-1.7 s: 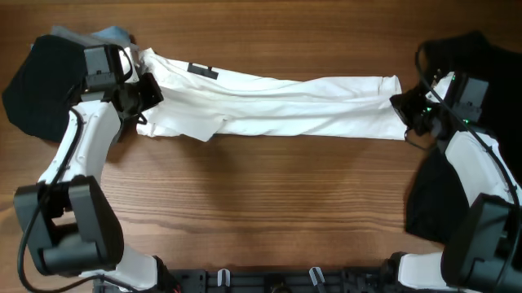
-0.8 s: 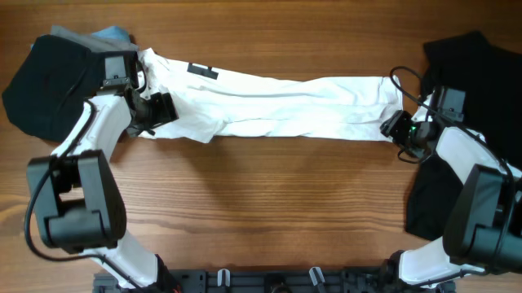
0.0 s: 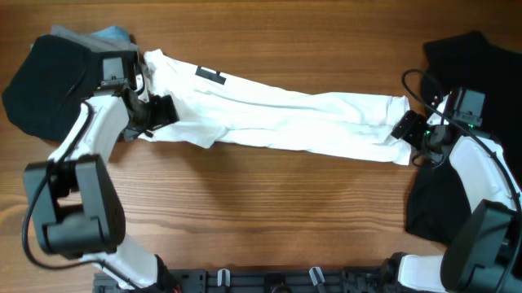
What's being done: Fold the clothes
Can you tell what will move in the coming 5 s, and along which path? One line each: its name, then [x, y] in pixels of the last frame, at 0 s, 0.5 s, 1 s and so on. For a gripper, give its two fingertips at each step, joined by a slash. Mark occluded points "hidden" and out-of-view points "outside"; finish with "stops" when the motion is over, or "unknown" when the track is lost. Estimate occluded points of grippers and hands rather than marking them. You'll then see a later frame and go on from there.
white T-shirt with black print: [268, 115] [267, 115] [287, 117] [273, 115] [253, 113] [249, 114] [247, 114] [246, 114] [259, 118] [288, 123] [270, 129]
robot's left gripper: [145, 127]/[175, 115] [134, 117]/[168, 104] [134, 121]/[168, 108] [137, 121]/[170, 108] [137, 122]/[170, 109] [137, 123]/[171, 110] [139, 123]/[172, 110] [139, 124]/[173, 111] [139, 127]/[174, 113] [201, 115]/[231, 116] [241, 118]/[245, 119]
robot's right gripper: [396, 126]/[422, 143] [385, 116]/[403, 125] [421, 124]/[422, 124] [359, 100]/[360, 101] [272, 95]/[273, 96] [261, 93]/[286, 93] [275, 119]/[275, 119] [309, 109]/[330, 119] [340, 148]/[340, 148] [370, 128]/[383, 133] [368, 129]/[382, 135]

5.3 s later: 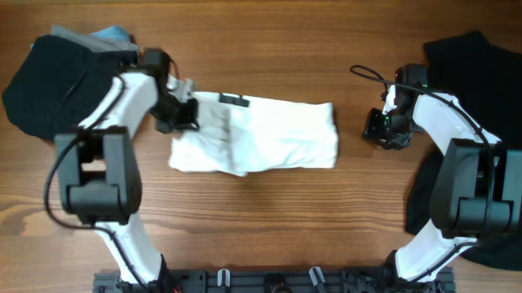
white T-shirt with black print: [253, 133] [270, 138] [285, 144] [284, 143] [284, 144] [285, 144] [285, 144] [296, 144] [303, 144] [317, 144] [329, 145]
robot's left gripper: [197, 128]/[197, 128] [296, 144]/[309, 147] [238, 92]/[265, 92] [208, 94]/[234, 91] [207, 94]/[233, 91] [206, 93]/[233, 90] [205, 91]/[234, 87] [205, 91]/[234, 87] [203, 91]/[236, 87] [203, 91]/[237, 87] [226, 105]/[260, 106]
robot's right gripper: [363, 134]/[379, 140] [361, 133]/[380, 140] [321, 118]/[335, 118] [295, 143]/[296, 142] [276, 160]/[277, 160] [286, 116]/[305, 110] [260, 121]/[272, 116] [311, 106]/[312, 106] [314, 110]/[338, 109] [355, 112]/[355, 112] [387, 125]/[402, 131]

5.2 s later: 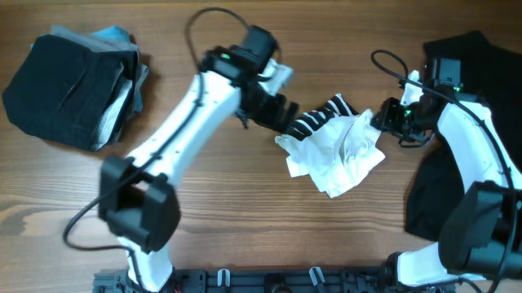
white T-shirt with black print: [332, 146] [310, 148] [302, 149] [303, 149] [303, 149] [302, 149] [302, 150] [300, 153] [300, 153] [320, 147] [332, 144]
robot's left gripper: [259, 113]/[293, 126] [270, 153]/[270, 153] [255, 146]/[258, 147] [253, 145]/[260, 147] [250, 144]/[264, 147] [239, 138]/[257, 139] [227, 111]/[246, 109] [224, 100]/[247, 99] [260, 113]/[272, 117] [255, 151]/[277, 159] [271, 120]/[283, 124]
robot's right gripper: [372, 122]/[386, 128] [365, 132]/[383, 139] [345, 173]/[353, 176] [328, 121]/[347, 127] [339, 139]/[361, 145] [342, 167]/[351, 169] [293, 154]/[301, 160] [321, 187]/[327, 189] [333, 146]/[336, 148] [342, 158]/[342, 158] [335, 140]/[346, 146]

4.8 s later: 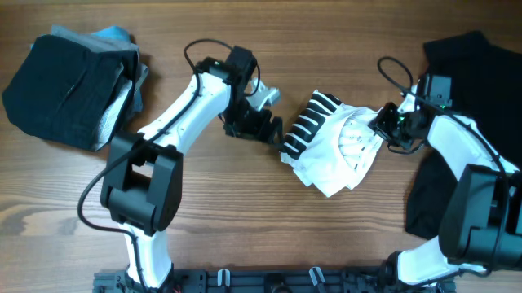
white T-shirt with black print: [333, 142] [330, 145] [338, 153] [334, 149] [319, 136] [314, 129] [319, 124] [253, 105] [87, 61] [77, 76] [76, 76]
robot's left gripper: [255, 139]/[281, 146] [271, 122]/[282, 125] [281, 127]/[289, 130] [285, 156]/[294, 160] [276, 112]/[278, 111] [277, 135]/[306, 129] [313, 136]/[321, 134] [253, 81]/[254, 81] [51, 69]/[65, 59] [44, 62]/[90, 52] [63, 105]/[125, 103]
robot's right gripper: [370, 123]/[377, 129] [338, 166]/[339, 166] [365, 156]/[366, 156] [328, 169]/[328, 169] [344, 134]/[345, 134] [343, 138]/[343, 138] [343, 138]/[344, 138] [352, 139]/[354, 140] [351, 139]/[353, 140] [368, 116]/[372, 116] [378, 157]/[426, 145]

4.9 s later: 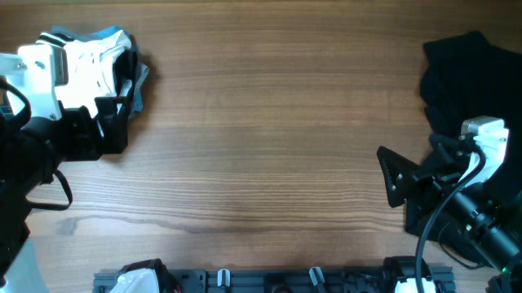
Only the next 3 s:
robot's left gripper: [63, 104]/[125, 102] [62, 105]/[124, 103] [62, 105]/[124, 103] [69, 101]/[132, 102] [106, 115]/[157, 118] [137, 152]/[180, 156] [139, 154]/[180, 158]
robot's right gripper: [378, 157]/[427, 143] [368, 159]/[415, 148] [356, 159]/[397, 150] stops

